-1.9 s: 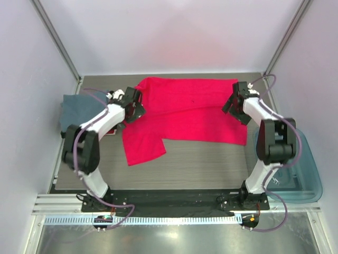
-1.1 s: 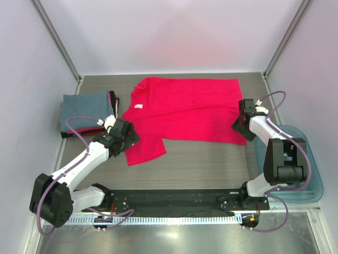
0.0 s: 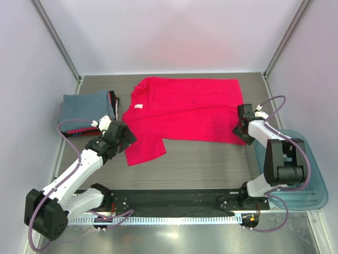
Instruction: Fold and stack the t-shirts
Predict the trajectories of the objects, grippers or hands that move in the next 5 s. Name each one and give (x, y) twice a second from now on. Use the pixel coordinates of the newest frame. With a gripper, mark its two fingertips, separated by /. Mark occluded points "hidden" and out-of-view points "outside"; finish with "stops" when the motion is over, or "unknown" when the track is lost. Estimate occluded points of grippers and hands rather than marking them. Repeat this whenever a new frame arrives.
robot's left gripper: (117, 148)/(132, 138) (117, 149)/(132, 138) (116, 150)/(132, 140) (117, 150)/(132, 140) (117, 150)/(132, 140) (116, 154)/(132, 145) (119, 163)/(132, 156) (125, 170)/(134, 165) (127, 169)/(133, 165) (132, 164)/(132, 164) (135, 143)/(135, 143)
robot's right gripper: (239, 136)/(248, 142) (241, 138)/(242, 139) (238, 138)/(245, 144) (240, 139)/(246, 143) (240, 141)/(242, 142) (240, 138)/(240, 138) (239, 135)/(239, 135) (238, 134)/(238, 134) (237, 134)/(237, 134) (238, 135)/(238, 135) (237, 125)/(237, 125)

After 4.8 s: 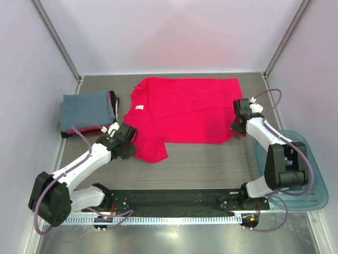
red t-shirt: (183, 114) (184, 110) (185, 107) (187, 104) (188, 102) stops
robot's left gripper: (133, 153)/(133, 153) (134, 129)/(134, 129) (134, 106)/(134, 106) (134, 99)/(134, 98) (139, 89)/(139, 89) (139, 87)/(139, 87) (139, 79)/(139, 79) (143, 75)/(143, 75) (139, 85)/(149, 77) (134, 105)/(144, 97) (134, 122)/(143, 114)
robot's right gripper: (237, 132)/(237, 132) (239, 121)/(239, 121) (241, 114)/(241, 114) (241, 108)/(241, 108) (242, 111)/(242, 111) (243, 110)/(243, 110) (243, 109)/(243, 109) (241, 107)/(242, 108) (238, 108)/(246, 114) (240, 119)/(246, 125) (244, 120)/(248, 127)

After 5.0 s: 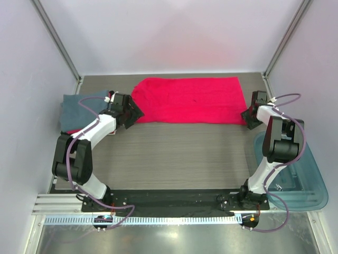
red t-shirt: (188, 101) (189, 102) (190, 103) (190, 104) (190, 104) (190, 96) (184, 101) (179, 103) (178, 74) (182, 81) (178, 106)
robot's left gripper: (134, 122)/(143, 115) (133, 123)/(142, 116) (129, 126)/(136, 119) (130, 122)/(136, 117) (131, 120)/(131, 120) (128, 94)/(128, 94) (95, 73)/(95, 73) (105, 60)/(105, 60) (109, 39)/(109, 38) (124, 84)/(124, 84) (119, 115)/(119, 115)
robot's right gripper: (244, 120)/(249, 127) (248, 123)/(248, 124) (249, 130)/(249, 130) (248, 130)/(248, 130) (247, 130)/(247, 130) (256, 94)/(256, 94) (281, 75)/(281, 75) (273, 64)/(273, 65) (265, 47)/(265, 48) (246, 90)/(246, 90) (244, 125)/(244, 125)

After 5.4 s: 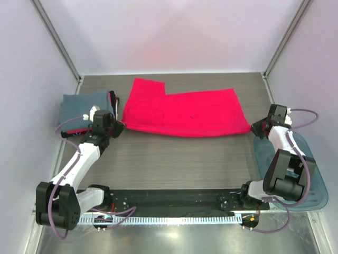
red t-shirt: (182, 112) (183, 119) stops
robot's left gripper: (124, 125)/(124, 125) (127, 147)/(127, 147) (120, 154)/(126, 146) (119, 133)/(131, 124) (130, 109)/(142, 101) (130, 91)/(141, 82) (131, 87)/(143, 78) (130, 92)/(142, 83) (129, 87)/(140, 79) (130, 88)/(139, 82) (135, 88)/(139, 84)
robot's right gripper: (253, 130)/(253, 130) (255, 131)/(255, 133) (254, 129)/(257, 133) (226, 105)/(231, 108) (208, 101)/(213, 102) (224, 90)/(233, 94) (228, 89)/(237, 93) (228, 91)/(234, 93) (231, 92)/(231, 92) stops

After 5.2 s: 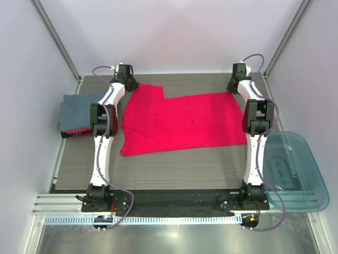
red t-shirt: (183, 121) (183, 121) (183, 120) (184, 121) (184, 125) (185, 131) stops
robot's left gripper: (137, 87)/(138, 87) (138, 86)/(138, 86) (136, 78)/(136, 78) (138, 88)/(138, 88) (133, 96)/(133, 96) (129, 110)/(129, 110) (131, 119)/(131, 119) (129, 133)/(130, 132) (127, 135)/(134, 133) (145, 126)/(156, 126) (155, 127)/(165, 130)
robot's right gripper: (230, 92)/(230, 92) (229, 92)/(230, 92) (231, 92)/(231, 92) (237, 93)/(237, 94) (241, 101)/(241, 102) (243, 110)/(243, 110) (244, 119)/(244, 119) (242, 121)/(248, 127) (244, 120)/(250, 126) (240, 115)/(245, 119) (239, 115)/(243, 118)

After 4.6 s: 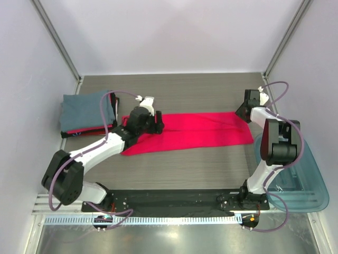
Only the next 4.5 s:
robot's left gripper: (152, 123)/(163, 125) (156, 130)/(164, 132) (159, 137)/(159, 137) (160, 139)/(160, 139) (160, 141)/(160, 141) (156, 134)/(161, 135) (134, 127)/(140, 125) (133, 115)/(137, 113) (131, 121)/(134, 119) (130, 121)/(134, 119)
robot's right gripper: (239, 115)/(244, 119) (240, 116)/(242, 117) (242, 111)/(242, 111) (242, 105)/(243, 105) (240, 98)/(245, 101) (217, 104)/(223, 107) (171, 114)/(176, 116) (159, 116)/(163, 118) (155, 123)/(159, 124) (154, 127)/(158, 127)

